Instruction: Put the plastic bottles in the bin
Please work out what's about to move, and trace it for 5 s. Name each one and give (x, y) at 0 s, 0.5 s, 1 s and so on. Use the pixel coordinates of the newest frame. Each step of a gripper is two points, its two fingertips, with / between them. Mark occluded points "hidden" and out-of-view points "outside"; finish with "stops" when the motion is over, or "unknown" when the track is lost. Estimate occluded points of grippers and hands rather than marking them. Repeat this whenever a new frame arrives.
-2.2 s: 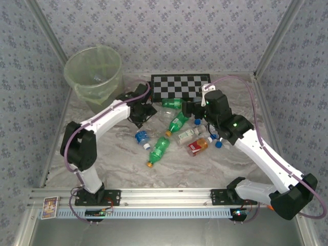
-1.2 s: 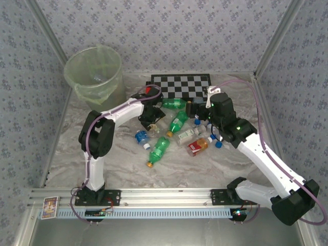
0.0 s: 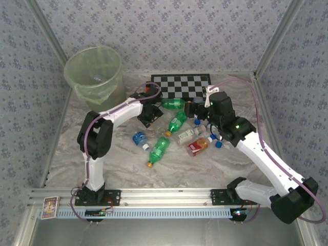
clear plastic bottle: (154, 121) (148, 104) (127, 80) (98, 66) (95, 65) (101, 75) (104, 86) hidden (104, 88) stops
robot's left gripper: (150, 124)/(158, 117) (143, 105)/(151, 98) (119, 77)/(128, 70) (82, 66)/(88, 55) (88, 64)/(89, 51) (88, 64)/(90, 43) (85, 64)/(91, 44) (104, 86)/(117, 70) (137, 116)/(154, 111) (150, 134)/(164, 137) (154, 142)/(167, 146)
robot's right gripper: (188, 104)/(208, 103) (182, 99)/(202, 97) (171, 89)/(191, 85) (168, 89)/(188, 84) (168, 88)/(189, 83) (169, 88)/(190, 83) (167, 89)/(187, 83) (165, 92)/(185, 87) (174, 103)/(194, 98) (185, 108)/(206, 104) (191, 116)/(213, 112)

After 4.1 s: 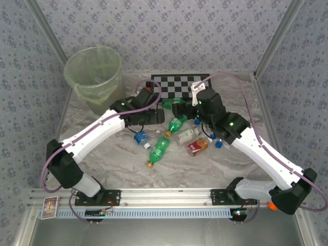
green bottle with yellow cap: (159, 151) (159, 151) (159, 151) (153, 141) (139, 116) (125, 92) (107, 73) (87, 59) (98, 78) (98, 81) (97, 81)
robot's left gripper: (142, 119)/(159, 117) (152, 136)/(165, 140) (154, 142)/(167, 147) (156, 145)/(165, 149) (160, 130)/(169, 133) (133, 89)/(143, 88) (85, 68)/(92, 60) (74, 59)/(79, 49) (73, 62)/(81, 46) (77, 68)/(89, 52) (103, 101)/(118, 88)
robot's right gripper: (176, 104)/(196, 98) (187, 111)/(207, 106) (192, 117)/(213, 113) (194, 121)/(215, 117) (191, 120)/(212, 115) (182, 108)/(203, 102) (169, 93)/(190, 86) (164, 92)/(185, 83) (166, 88)/(186, 79) (164, 88)/(184, 80) (169, 99)/(189, 92)

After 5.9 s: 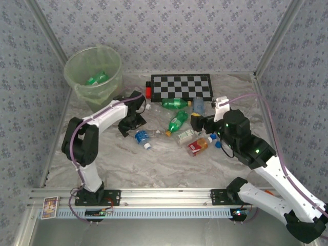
blue-label water bottle with white cap: (141, 136) (140, 137) (140, 136) (134, 117) (115, 81) (90, 60) (94, 61) (103, 73) (109, 86) (114, 96) (114, 96)
robot's left gripper: (128, 134)/(139, 126) (129, 136)/(140, 129) (131, 137)/(140, 131) (135, 111)/(144, 105) (108, 74)/(119, 67) (65, 45)/(77, 38) (79, 50)/(90, 45) (93, 67)/(103, 63) (91, 70)/(106, 63) (88, 69)/(105, 59) (94, 67)/(113, 58)
robot's right gripper: (194, 114)/(214, 109) (194, 115)/(214, 110) (193, 115)/(213, 111) (190, 113)/(210, 109) (182, 106)/(202, 101) (176, 99)/(197, 93) (176, 98)/(196, 92) (176, 96)/(196, 91) (176, 94)/(196, 88) (176, 94)/(196, 89) (179, 94)/(198, 89)

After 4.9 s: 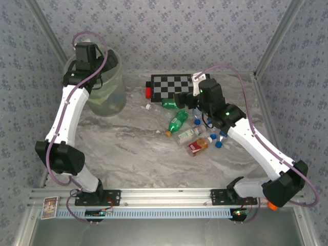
amber bottle with red label: (199, 146) (199, 146) (199, 146) (199, 146) (203, 148) (206, 150) (196, 124) (184, 107) (172, 101) (166, 98) (155, 84)
robot's left gripper: (92, 66)/(110, 57) (116, 75)/(135, 70) (140, 93)/(159, 91) (140, 93)/(159, 92) (134, 95)/(153, 94) (134, 95)/(154, 94) (138, 89)/(155, 85) (151, 85)/(161, 80) (160, 85)/(167, 82) (164, 86)/(167, 85) (150, 70)/(153, 69)
robot's right gripper: (178, 94)/(198, 89) (184, 102)/(204, 99) (197, 130)/(217, 132) (195, 140)/(212, 147) (195, 146)/(208, 153) (199, 151)/(209, 156) (198, 136)/(208, 138) (176, 109)/(185, 107) (165, 105)/(174, 103) (162, 106)/(174, 102) (161, 103)/(179, 98)

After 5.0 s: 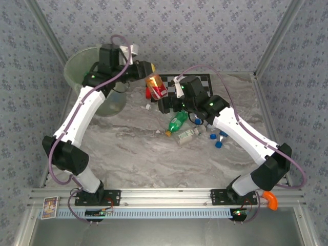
amber bottle with red label: (155, 84) (107, 64) (93, 67) (94, 74) (99, 80) (100, 81) hidden hidden hidden hidden (100, 81)
clear bottle with white label: (189, 135) (189, 135) (189, 135) (189, 135) (189, 135) (189, 135) (189, 135) (191, 136) (192, 133) (193, 122) (175, 101)
robot's left gripper: (149, 70)/(153, 68) (94, 52)/(98, 49) (71, 52)/(76, 49) (76, 62)/(88, 56) (75, 60)/(93, 51) (96, 74)/(114, 67) (106, 84)/(123, 78) (106, 86)/(123, 80) (110, 88)/(127, 81) (121, 88)/(133, 79) (142, 87)/(150, 81)
robot's right gripper: (161, 103)/(180, 98) (163, 96)/(182, 91) (164, 97)/(182, 92) (164, 97)/(183, 92) (167, 99)/(186, 96) (180, 113)/(198, 117) (181, 127)/(197, 135) (183, 136)/(198, 142) (187, 144)/(198, 146) (186, 131)/(197, 131) (171, 110)/(181, 109)

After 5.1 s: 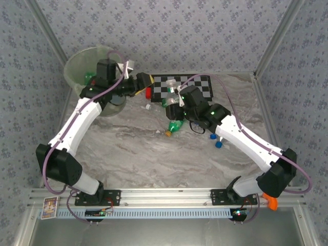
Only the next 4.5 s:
clear bottle with white label: (173, 98) (165, 101) (162, 102) (147, 94) (121, 80) (94, 66) (91, 64) (95, 69) (99, 73) (99, 75)
robot's left gripper: (144, 87)/(152, 81) (158, 88)/(165, 84) (163, 88)/(167, 86) (156, 83)/(160, 80) (110, 62)/(115, 58) (72, 56)/(76, 49) (76, 63)/(76, 55) (73, 61)/(75, 42) (80, 61)/(88, 42) (99, 59)/(114, 47)
robot's right gripper: (169, 110)/(179, 108) (162, 112)/(172, 109) (159, 113)/(170, 109) (158, 111)/(176, 106) (165, 102)/(183, 98) (168, 97)/(186, 94) (168, 96)/(186, 93) (170, 97)/(188, 95) (180, 98)/(199, 99) (200, 104)/(218, 110)

